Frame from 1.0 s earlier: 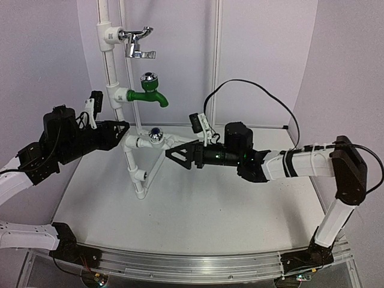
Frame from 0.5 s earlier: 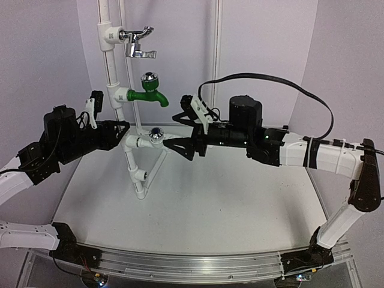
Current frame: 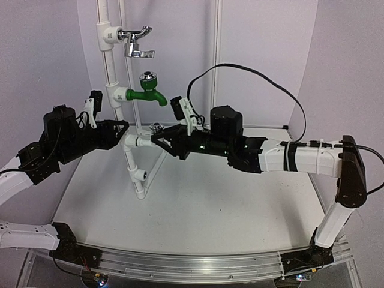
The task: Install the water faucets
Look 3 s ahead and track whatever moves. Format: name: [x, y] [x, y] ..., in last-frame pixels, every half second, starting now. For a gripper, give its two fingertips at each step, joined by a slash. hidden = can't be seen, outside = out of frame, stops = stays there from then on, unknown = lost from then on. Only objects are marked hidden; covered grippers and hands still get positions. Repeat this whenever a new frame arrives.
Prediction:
right gripper: [151, 140]/[152, 136] [158, 133]/[160, 130] [172, 146]/[173, 137] [162, 160]/[166, 132] [151, 147]/[155, 138] [159, 134]/[161, 129] [169, 128]/[171, 125]

